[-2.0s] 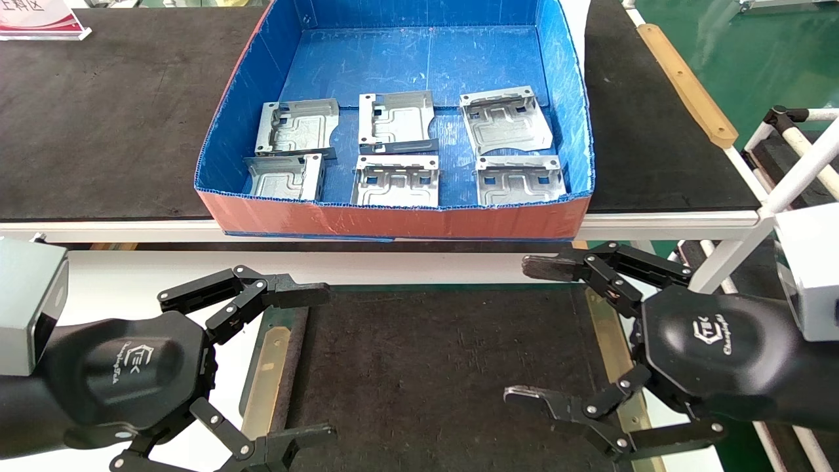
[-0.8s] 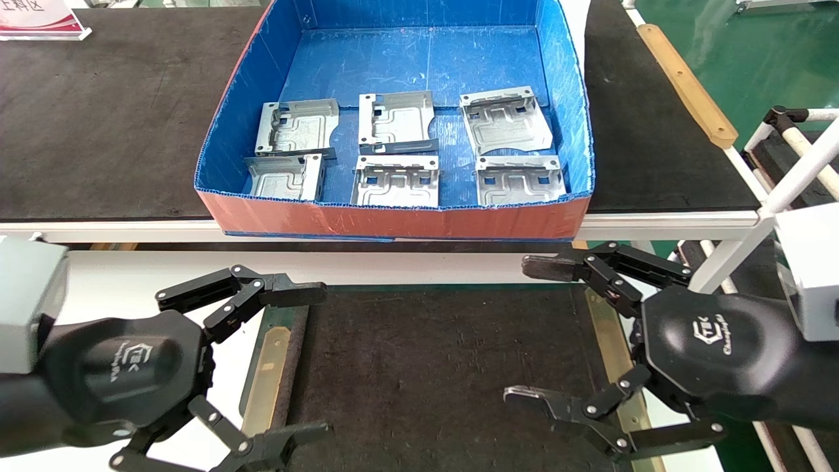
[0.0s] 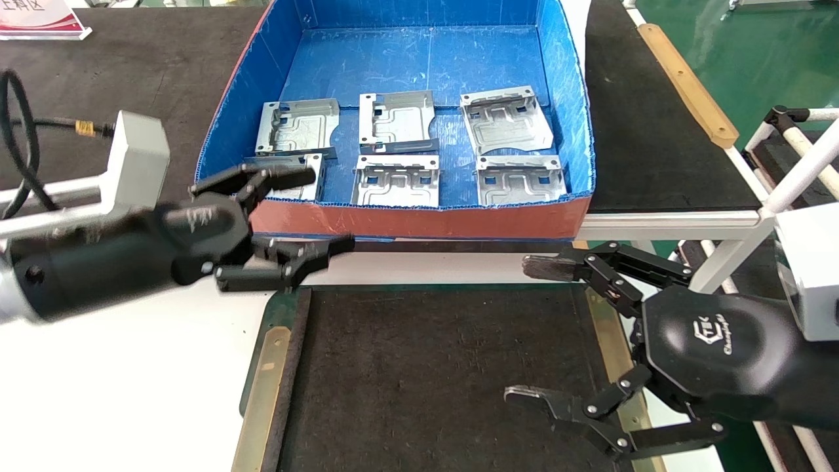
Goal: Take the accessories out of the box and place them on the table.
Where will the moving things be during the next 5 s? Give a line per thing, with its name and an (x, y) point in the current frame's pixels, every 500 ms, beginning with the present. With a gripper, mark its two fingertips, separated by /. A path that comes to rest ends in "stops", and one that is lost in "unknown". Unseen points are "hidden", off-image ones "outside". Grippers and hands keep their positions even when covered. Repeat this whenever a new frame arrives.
silver metal bracket: (396, 122) (396, 122) (396, 122) (396, 122) (396, 122) (399, 119) (406, 122) (403, 121) (400, 121) (401, 110) (418, 60)
robot's left gripper: (339, 230)/(309, 176) (361, 172)/(325, 130) (366, 126)/(327, 91) (368, 109)/(327, 79) (379, 114)/(338, 86) (382, 117)/(340, 91) (379, 117)/(339, 91) (378, 114)/(345, 93) (372, 108)/(355, 98) (371, 89)/(364, 85) (384, 43)/(377, 39)
robot's right gripper: (545, 376)/(552, 280) (545, 376)/(552, 280) (545, 376)/(552, 280) (545, 376)/(552, 280) (545, 376)/(552, 280) (545, 376)/(552, 279) (544, 373)/(550, 281) (535, 359)/(541, 289) (528, 337)/(531, 306) (528, 324)/(528, 317) (528, 324)/(528, 317)

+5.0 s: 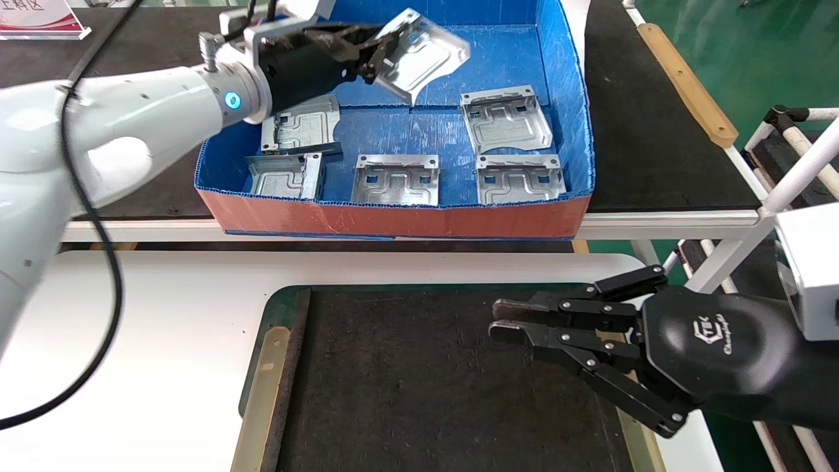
silver metal bracket: (419, 56) (442, 118) (441, 196) (452, 280) (487, 398) (526, 390) (537, 373) (545, 362) (550, 356) (546, 355) (541, 355)
robot's left gripper: (386, 42)/(379, 38) (420, 82)/(414, 73) (433, 136)/(430, 124) (453, 227)/(452, 215) (488, 338)/(488, 327) (517, 345)/(515, 337) (526, 330)/(524, 322) (531, 324)/(529, 316) (535, 319)/(532, 311) (529, 319)/(527, 312) (530, 322)/(525, 308)
robot's right gripper: (528, 324)/(528, 317) (528, 336)/(531, 306) (536, 360)/(542, 289) (544, 373)/(551, 280) stops

